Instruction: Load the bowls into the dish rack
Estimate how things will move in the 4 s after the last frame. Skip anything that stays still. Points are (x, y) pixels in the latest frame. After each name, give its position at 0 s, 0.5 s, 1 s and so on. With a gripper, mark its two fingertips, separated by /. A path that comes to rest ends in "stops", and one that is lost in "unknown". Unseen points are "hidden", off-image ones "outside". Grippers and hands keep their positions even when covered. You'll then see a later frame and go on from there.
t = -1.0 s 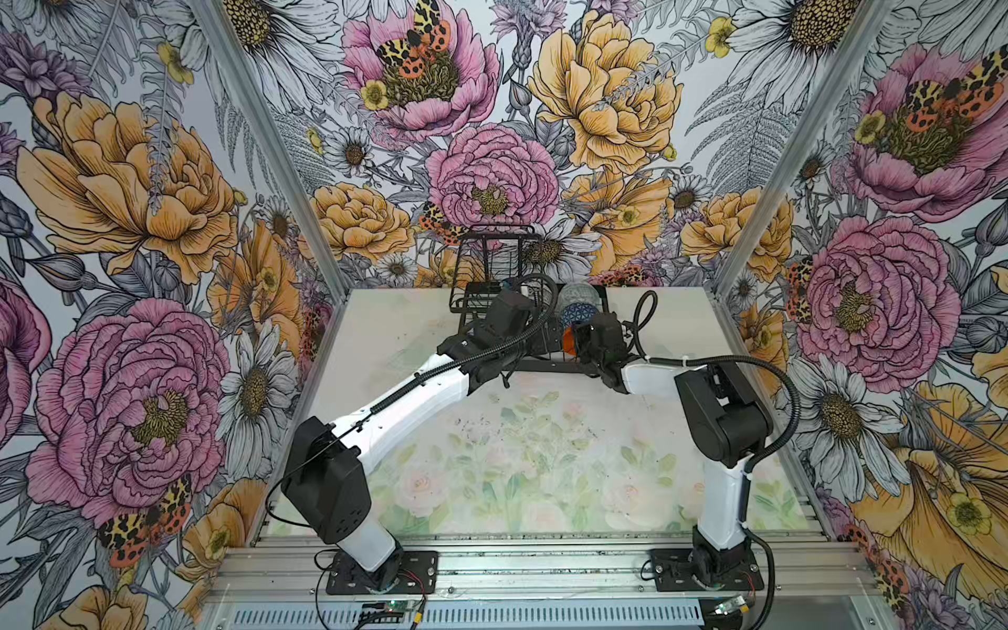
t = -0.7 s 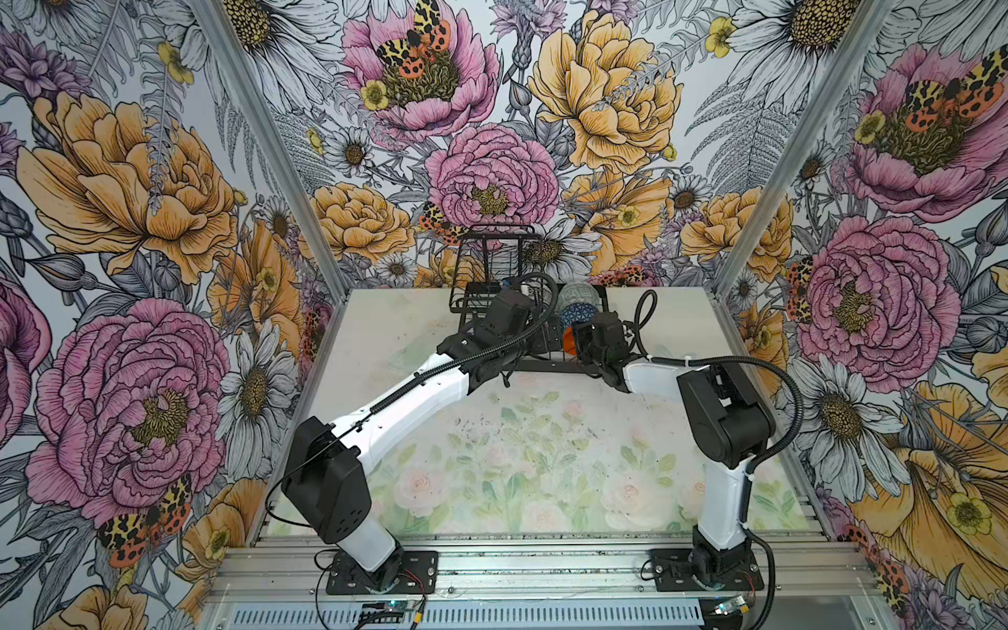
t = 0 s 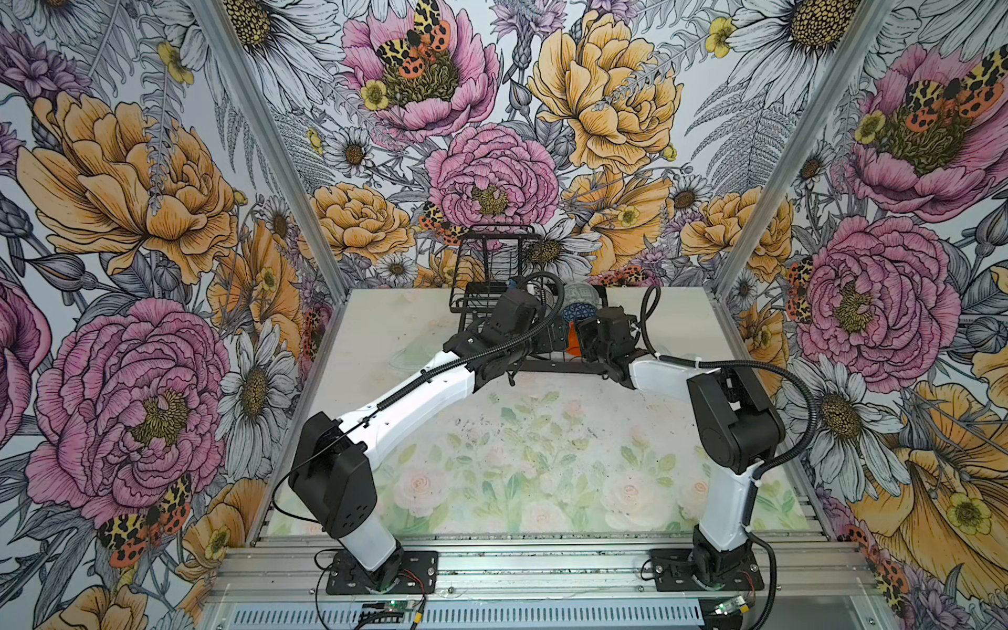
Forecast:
left gripper: (554, 324)/(564, 342) (556, 324)/(565, 342) (530, 313)/(543, 329) (426, 315)/(456, 319) (365, 353)/(404, 347) (355, 377)/(396, 367) (353, 380)/(394, 369) (361, 365)/(402, 362) (380, 359)/(421, 358)
right gripper: (576, 329)/(586, 318) (578, 324)/(591, 313) (588, 306)/(598, 293) (624, 320)/(639, 301) (656, 359)/(683, 340) (666, 375)/(702, 360) (666, 372)/(706, 361) (665, 375)/(702, 369) (661, 367)/(699, 361)

